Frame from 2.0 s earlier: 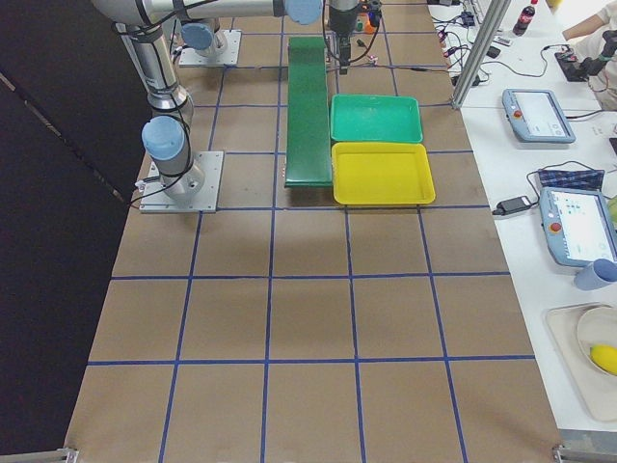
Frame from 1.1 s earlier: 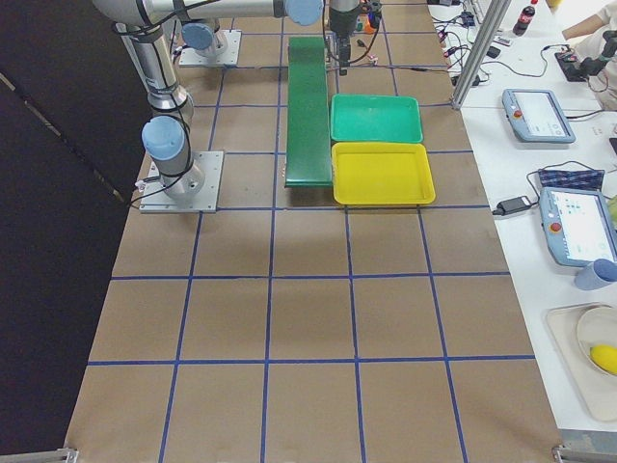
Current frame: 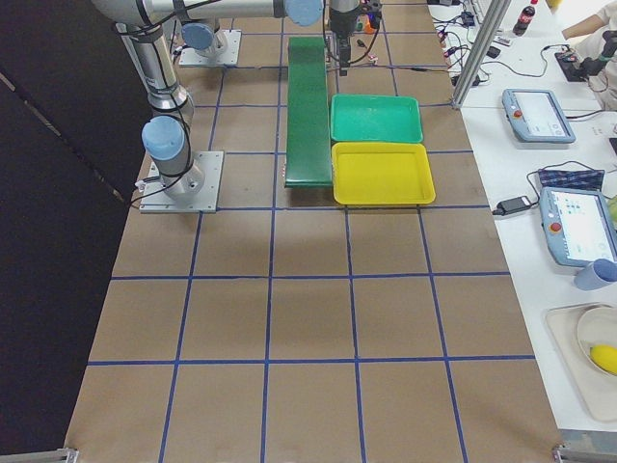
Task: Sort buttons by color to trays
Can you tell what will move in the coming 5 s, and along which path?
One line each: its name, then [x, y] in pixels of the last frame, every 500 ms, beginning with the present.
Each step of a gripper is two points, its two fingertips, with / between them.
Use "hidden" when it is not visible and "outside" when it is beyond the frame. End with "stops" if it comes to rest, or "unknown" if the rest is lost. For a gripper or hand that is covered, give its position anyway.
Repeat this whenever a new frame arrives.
robot's left gripper: outside outside outside outside outside outside outside/[357, 5] [369, 5]/[367, 15] [374, 14]/[371, 24] [375, 17]/[372, 27] [374, 19]/[371, 29]

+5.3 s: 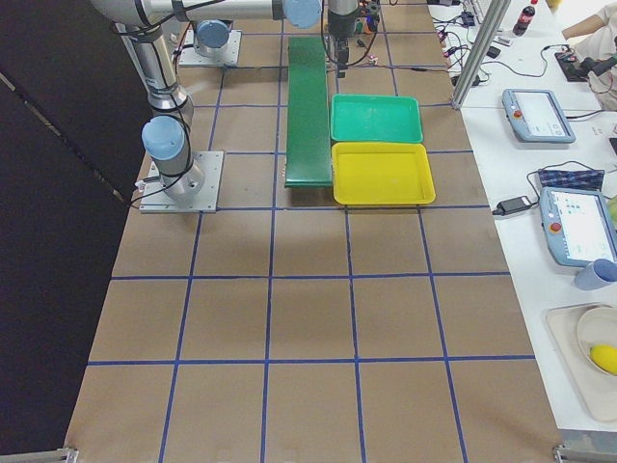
plain orange cylinder: [369, 28] [369, 28] hidden hidden hidden [310, 34] [308, 39] [307, 44] [308, 46] [308, 49] hidden
robot's left gripper: [374, 20]/[371, 30] [373, 23]/[370, 32] [374, 20]/[372, 29] [372, 9]/[371, 18] [343, 18]/[344, 27] [314, 33]/[315, 42] [309, 37]/[309, 47] [313, 28]/[313, 38] outside/[330, 8] outside outside
robot's right gripper: [339, 59]/[341, 78] [339, 58]/[341, 77] [339, 56]/[342, 75] [340, 56]/[342, 74] [340, 56]/[342, 75] [339, 57]/[341, 76] [339, 57]/[341, 76] [339, 57]/[341, 76] [337, 53]/[340, 71] [334, 49]/[337, 68] [324, 65]/[328, 84]

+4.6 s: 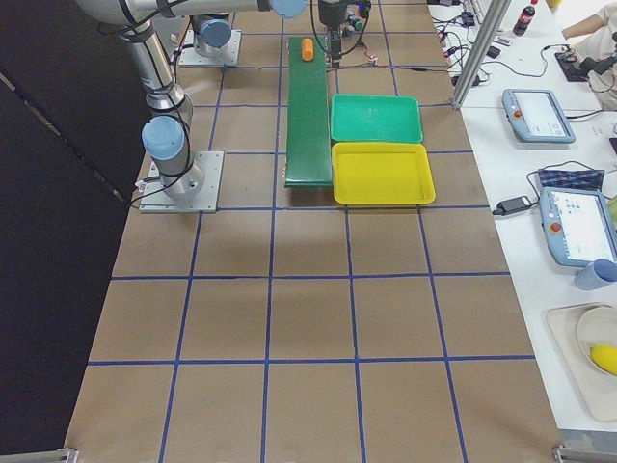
plain orange cylinder: [308, 49] hidden hidden hidden hidden hidden [308, 65] [308, 68] hidden hidden hidden
orange cylinder with white print: [362, 8] [362, 8] [362, 8] [362, 8] [362, 8] [362, 8] [362, 8] hidden hidden hidden [310, 41]
robot's left gripper: outside outside/[364, 0] outside/[365, 3] outside/[364, 7] [365, 2]/[363, 11] [365, 5]/[362, 13] [364, 7]/[362, 16] [362, 3]/[361, 10] outside/[356, 2] [331, 17]/[334, 25] [314, 37]/[316, 46]
robot's right gripper: [334, 50]/[336, 68] [322, 67]/[327, 85] [304, 90]/[315, 107] [306, 119]/[324, 131] [311, 151]/[335, 160] [307, 160]/[334, 164] [294, 153]/[321, 153] [293, 145]/[319, 143] stops

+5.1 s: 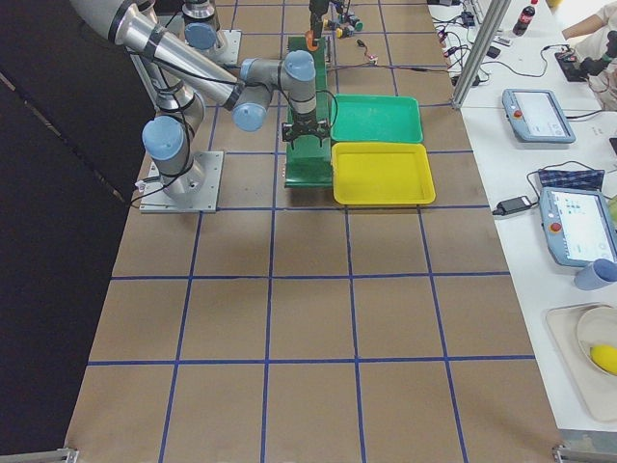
orange cylinder with white print: [310, 41] [310, 44] [310, 47] [310, 50] [310, 53] [310, 56] [310, 59] [311, 62] [311, 66] [311, 69] [312, 73]
robot's left gripper: [312, 39]/[314, 48] [310, 37]/[312, 47] [326, 10]/[329, 20] [332, 1]/[332, 10] [335, 12]/[332, 20] [333, 18]/[331, 26] [332, 21]/[329, 28] [331, 25]/[330, 31] [332, 21]/[332, 23] [332, 13]/[332, 15] [318, 34]/[318, 37]
robot's right gripper: [294, 148]/[320, 146] [294, 148]/[320, 146] [294, 148]/[320, 146] [297, 149]/[323, 146] [299, 148]/[324, 145] [297, 150]/[323, 147] [296, 150]/[322, 149] [293, 149]/[318, 149] [295, 142]/[320, 140] [298, 136]/[322, 132] [297, 134]/[321, 130]

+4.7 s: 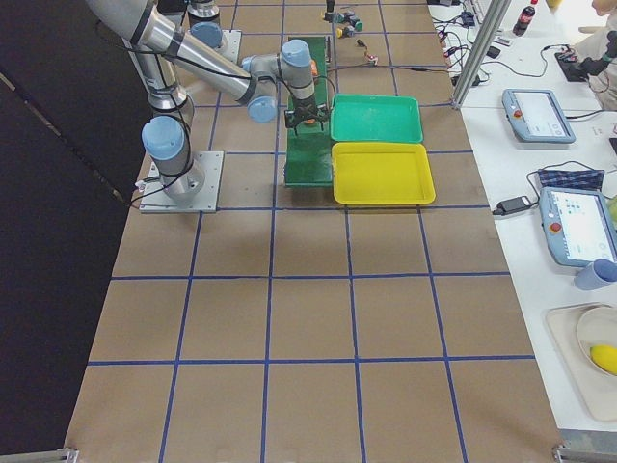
plain orange cylinder: [308, 116] [308, 119] [308, 122] [309, 124] [316, 125] [323, 125] [319, 140] [314, 157] [308, 174] [308, 201] [308, 203]
orange cylinder with white print: [311, 70] [312, 74] [312, 78] [312, 82] [309, 85] [305, 88] hidden hidden hidden [307, 98] hidden
yellow push button: [330, 16] hidden hidden hidden hidden hidden hidden hidden [301, 56] [301, 58] hidden
robot's left gripper: [328, 20]/[328, 23] [312, 38]/[311, 41] [306, 37]/[306, 41] [303, 38]/[302, 44] [321, 13]/[322, 23] [345, 1]/[349, 11] [350, 13]/[355, 23] [346, 24]/[351, 33] [344, 31]/[349, 38] [346, 30]/[348, 34] [339, 21]/[341, 25]
robot's right gripper: [297, 134]/[321, 130] [297, 134]/[320, 130] [296, 134]/[320, 130] [295, 131]/[319, 127] [301, 137]/[314, 135] [317, 134]/[330, 132] [317, 138]/[331, 136] [301, 151]/[315, 150] [302, 183]/[317, 183] [300, 206]/[316, 207] [296, 206]/[324, 206]

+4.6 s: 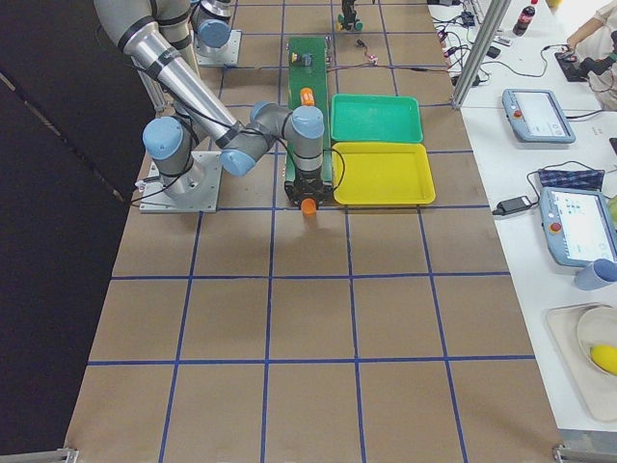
orange cylinder with white print: [307, 98] hidden hidden hidden hidden [308, 120] [311, 123] [314, 126] [318, 130] [319, 170] [315, 180]
yellow push button: [345, 27] [332, 32] [319, 37] [308, 41] hidden hidden hidden hidden hidden [307, 58] [307, 60]
robot's left gripper: [345, 28]/[348, 33] [337, 23]/[338, 26] [317, 37]/[316, 41] [311, 39]/[309, 44] [326, 16]/[325, 24] outside/[341, 6] [341, 2]/[346, 11] [338, 12]/[344, 20] [339, 19]/[343, 25] [342, 18]/[344, 21] [340, 11]/[341, 14]
robot's right gripper: [300, 208]/[316, 209] [297, 204]/[325, 204] [304, 184]/[332, 179] [308, 162]/[334, 155] [303, 141]/[328, 135] [299, 127]/[323, 122] [296, 127]/[319, 123] [303, 133]/[316, 131] [316, 144]/[330, 142] [316, 178]/[331, 177] [301, 192]/[316, 191]

